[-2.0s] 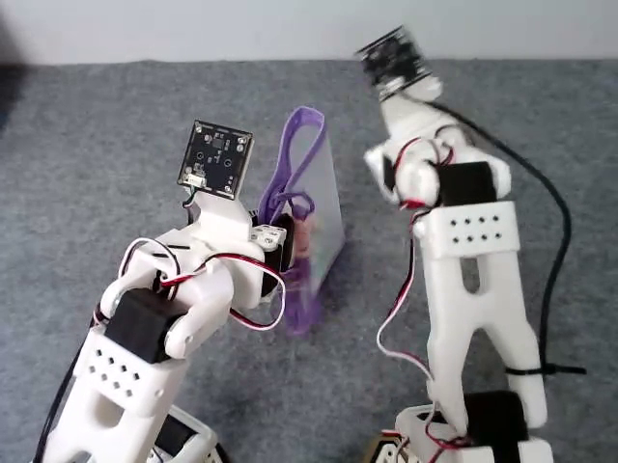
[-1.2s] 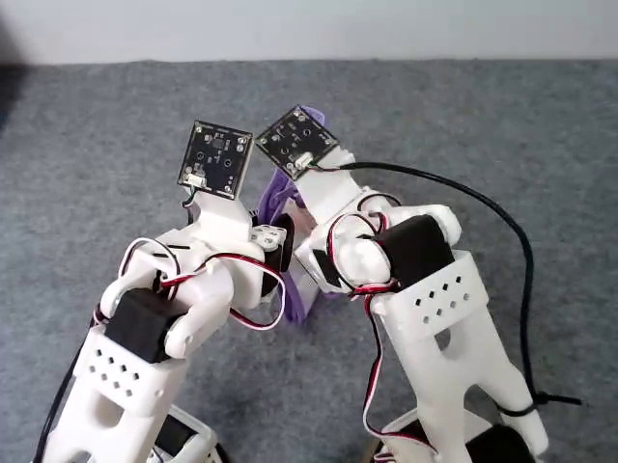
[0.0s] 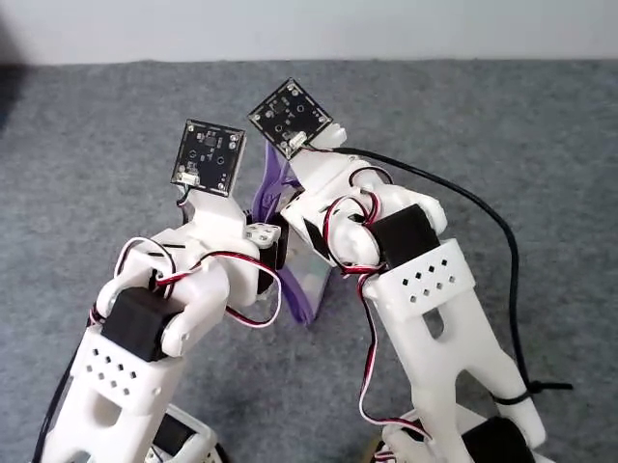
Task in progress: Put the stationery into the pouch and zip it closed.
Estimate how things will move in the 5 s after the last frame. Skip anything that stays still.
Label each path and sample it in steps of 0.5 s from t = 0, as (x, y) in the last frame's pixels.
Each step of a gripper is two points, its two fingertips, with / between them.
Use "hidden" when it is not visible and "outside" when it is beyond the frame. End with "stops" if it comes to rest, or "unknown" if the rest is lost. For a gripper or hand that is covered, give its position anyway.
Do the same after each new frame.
left gripper: (269, 214)/(279, 216) (274, 216)/(284, 218) (267, 230)/(276, 232) (266, 231)/(276, 234) (266, 232)/(275, 235) (264, 232)/(274, 235) (263, 233)/(273, 235) (264, 233)/(274, 236) (267, 232)/(277, 235) (271, 229)/(281, 232) (272, 229)/(282, 231)
right gripper: (302, 191)/(310, 184) (321, 159)/(327, 153) (377, 122)/(383, 115) (364, 168)/(379, 153) (352, 214)/(374, 192) (321, 228)/(344, 204) (293, 231)/(313, 208) (293, 221)/(304, 209) (307, 193)/(314, 186) (332, 154)/(338, 147) (363, 135)/(368, 128)

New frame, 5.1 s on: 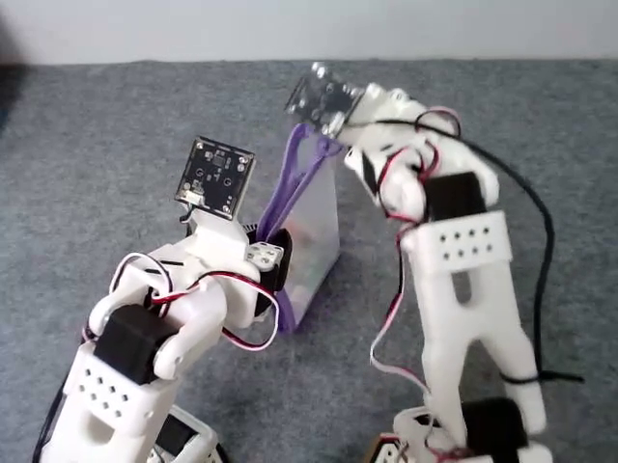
translucent purple-trimmed zipper pouch: (303, 228) (308, 225) (309, 224) (324, 231) (350, 244) (377, 260) (405, 277) (421, 287) stops
left gripper: (272, 229)/(282, 231) (273, 230)/(283, 233) (273, 231)/(283, 233) (234, 221)/(267, 224) (169, 205)/(243, 208) (157, 228)/(223, 231) (144, 252)/(202, 254) (148, 264)/(191, 265) (176, 258)/(194, 259) (197, 278)/(204, 279) (202, 297)/(208, 298)
right gripper: (369, 132)/(375, 125) (405, 106)/(411, 101) (422, 111)/(428, 106) (442, 124)/(448, 120) (468, 134)/(474, 129) (484, 172)/(496, 165) (499, 210)/(518, 201) (497, 249)/(518, 240) (470, 290)/(484, 284) (453, 310)/(462, 306) (452, 334)/(460, 332)

